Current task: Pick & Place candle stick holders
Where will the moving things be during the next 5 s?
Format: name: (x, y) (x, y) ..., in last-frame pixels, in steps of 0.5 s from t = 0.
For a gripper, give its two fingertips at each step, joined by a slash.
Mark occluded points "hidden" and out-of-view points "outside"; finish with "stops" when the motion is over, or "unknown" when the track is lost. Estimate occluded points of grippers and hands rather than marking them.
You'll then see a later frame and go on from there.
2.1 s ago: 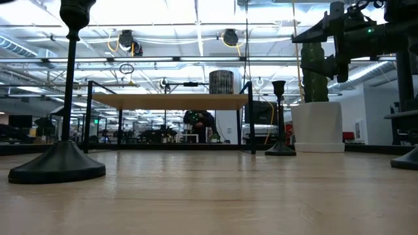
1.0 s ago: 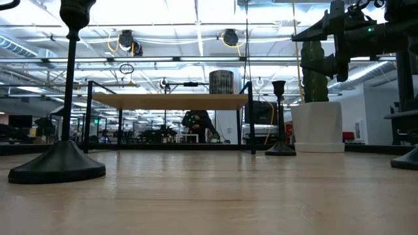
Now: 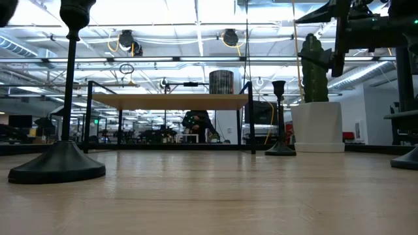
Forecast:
tin can with brown and white label: (0, 5) (25, 16) (70, 13) (123, 11) (153, 13) (171, 19) (180, 22) (189, 19) (198, 24) (200, 27) (202, 30)
robot's left gripper: outside (7, 19)/(7, 19) (58, 16)/(58, 16) (110, 13)/(110, 13) (141, 13)/(141, 13) (159, 25)/(159, 25) (161, 26)/(161, 26) (169, 23)/(169, 23) (184, 26)/(184, 26) (184, 29)/(184, 29) (186, 30)/(187, 28)
robot's right gripper: (296, 21)/(297, 52) (297, 28)/(302, 58) (297, 15)/(296, 49) outside/(274, 15) outside/(238, 7) outside/(211, 20) (186, 0)/(190, 18) outside/(190, 17) (179, 13)/(186, 29) (182, 19)/(188, 34) (182, 21)/(189, 36)

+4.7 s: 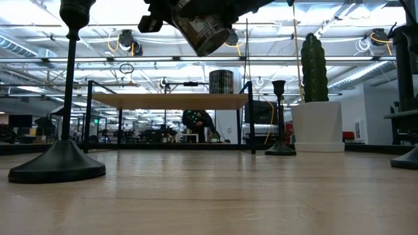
tin can with brown and white label: (201, 27) (202, 31) (204, 35) (197, 27) (185, 46) (191, 67) (190, 72) (190, 77) stops
robot's left gripper: (184, 29)/(184, 29) (187, 29)/(189, 26) (179, 23)/(184, 13) (141, 17)/(145, 10) (121, 29)/(126, 24) (120, 38)/(124, 33) (121, 37)/(126, 32) (122, 36)/(127, 31) stops
robot's right gripper: (182, 19)/(188, 35) (184, 26)/(192, 40) (184, 28)/(194, 42) (180, 10)/(196, 27) (170, 33)/(191, 43) (177, 57)/(199, 62) (172, 65)/(194, 70) (174, 73)/(194, 76) (174, 75)/(197, 77) (173, 64)/(195, 60) (170, 47)/(185, 47)

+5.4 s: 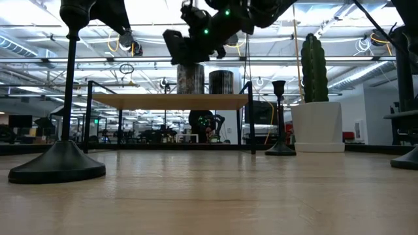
tin can with brown and white label: (190, 79) (193, 81) (197, 83) stops
robot's left gripper: (125, 35)/(129, 30) (125, 35)/(129, 30) (125, 35)/(130, 30) (126, 35)/(130, 29) (126, 34)/(131, 29) (124, 34)/(128, 29) (134, 5)/outside outside (94, 8)/outside (85, 9)/outside (82, 9)/outside
robot's right gripper: (175, 64)/(181, 64) (180, 77)/(185, 77) (187, 80)/(191, 80) (177, 56)/(181, 57) (233, 17)/(237, 18) (274, 1)/(274, 2) outside outside outside outside outside

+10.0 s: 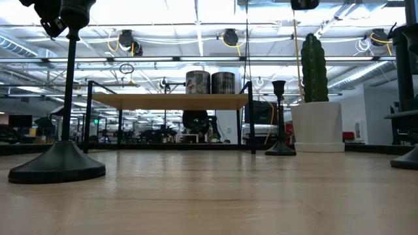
tin can with orange and white label: hidden (222, 6) (224, 41) (225, 59) (227, 71) (228, 73) (229, 76) stops
robot's right gripper: outside (245, 3)/(245, 3) (240, 49)/(240, 49) (240, 64)/(240, 64) (242, 70)/(242, 70) (241, 70)/(241, 70) (236, 71)/(237, 72) (230, 69)/(233, 71) (227, 59)/(229, 61) (258, 53)/(258, 53) (253, 80)/(253, 80)

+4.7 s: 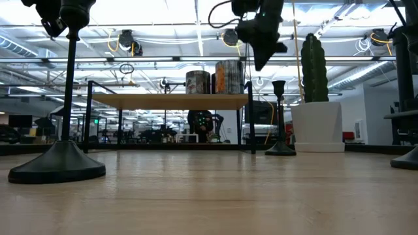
tin can with orange and white label: (229, 77) (224, 77) (219, 78) (216, 78) stops
robot's right gripper: (258, 71)/(258, 71) (248, 79)/(248, 79) (239, 76)/(239, 76) (233, 75)/(233, 75) (227, 64)/(227, 64) (220, 64)/(220, 64) (221, 66)/(221, 66) (231, 55)/(231, 55) outside outside outside

